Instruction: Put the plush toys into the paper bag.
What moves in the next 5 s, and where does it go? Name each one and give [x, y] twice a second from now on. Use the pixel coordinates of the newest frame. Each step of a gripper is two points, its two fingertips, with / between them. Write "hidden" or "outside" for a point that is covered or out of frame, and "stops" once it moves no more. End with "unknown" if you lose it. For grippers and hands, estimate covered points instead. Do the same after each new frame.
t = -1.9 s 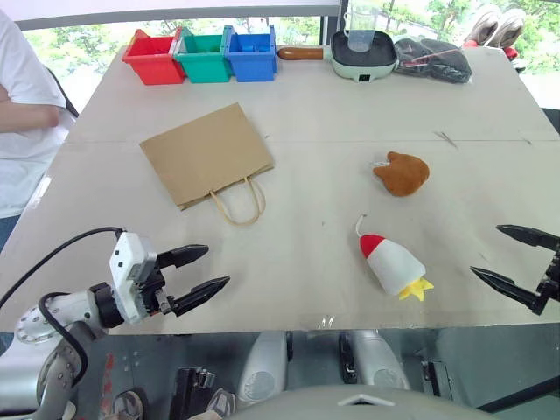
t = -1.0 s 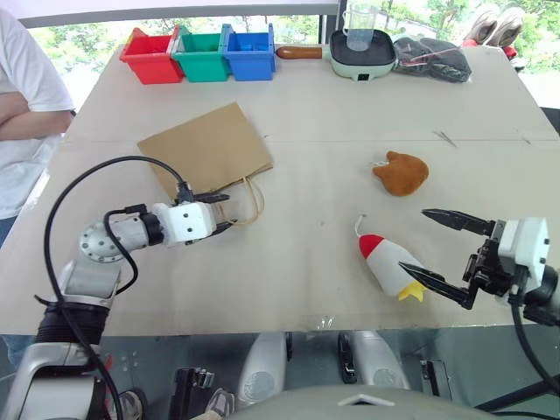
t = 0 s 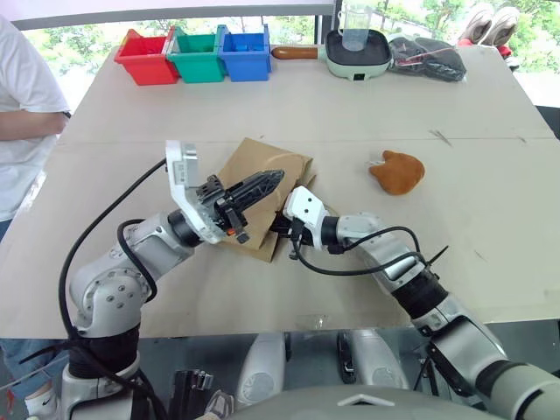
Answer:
brown paper bag: [257, 199] [242, 192] [247, 192] [248, 192] [248, 194] [247, 194] [245, 198] [246, 201] [247, 199] [248, 198] [233, 216]
white and red rocket plush toy: [394, 265] [394, 265] [394, 265] [394, 265] [385, 216] [328, 194] [287, 202] [275, 209] [268, 204] [261, 200] hidden
brown plush toy: [402, 173] [402, 173] [402, 173] [402, 173] [402, 173] [402, 173] [402, 173] [397, 173] [387, 173] [365, 169] hidden
left gripper: [282, 171]/[284, 173] [214, 109]/[218, 114] [236, 132]/[239, 136] [245, 135]/[248, 138] [257, 141]/[259, 144] [271, 149]/[274, 152] [273, 155]/[275, 158] [263, 150]/[265, 153] [259, 135]/[261, 138] [259, 123]/[262, 127] [270, 134]/[273, 138]
right gripper: [262, 220]/[260, 225] [254, 220]/[253, 224] [295, 191]/[286, 209] [388, 229]/[367, 268] [389, 206]/[376, 230] [323, 186]/[318, 205] [284, 186]/[286, 221] [308, 191]/[312, 230] [349, 178]/[349, 202] [377, 164]/[371, 178] [287, 175]/[285, 188]

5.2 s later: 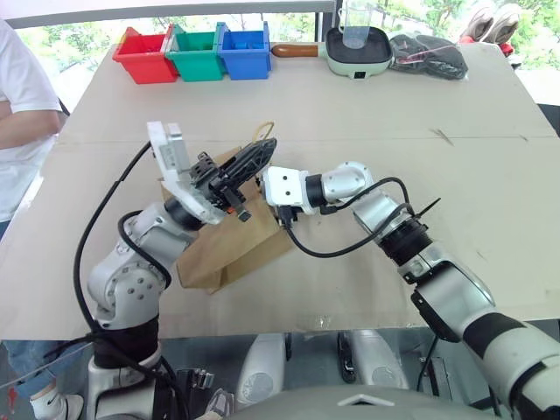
brown paper bag: [227, 224] [243, 223] [253, 219] [264, 202] [275, 185] [286, 175] [285, 181] [284, 180] [283, 177] [293, 171] [312, 185]
white and red rocket plush toy: hidden hidden [262, 224] [276, 211] [291, 197] [302, 187] [298, 190] [289, 189] hidden hidden hidden
brown plush toy: hidden [270, 193] [259, 186] [278, 174] [297, 163] [309, 156] [300, 160] [296, 159] [294, 155] hidden hidden
left gripper: [275, 138]/[277, 142] [242, 133]/[246, 137] [228, 132]/[232, 136] [217, 117]/[221, 121] [205, 101]/[209, 106] [214, 100]/[218, 105] [229, 141]/[239, 154] [235, 181]/[254, 206] [248, 189]/[277, 207] [257, 179]/[275, 185] [273, 187]/[279, 191]
right gripper: [251, 179]/[250, 192] [285, 192]/[290, 223] [304, 195]/[303, 202] [300, 151]/[298, 157] [296, 106]/[293, 113] [298, 91]/[294, 97] [341, 143]/[330, 166] [323, 184]/[316, 200] [288, 206]/[286, 213] [336, 199]/[326, 221] [406, 187]/[382, 224]

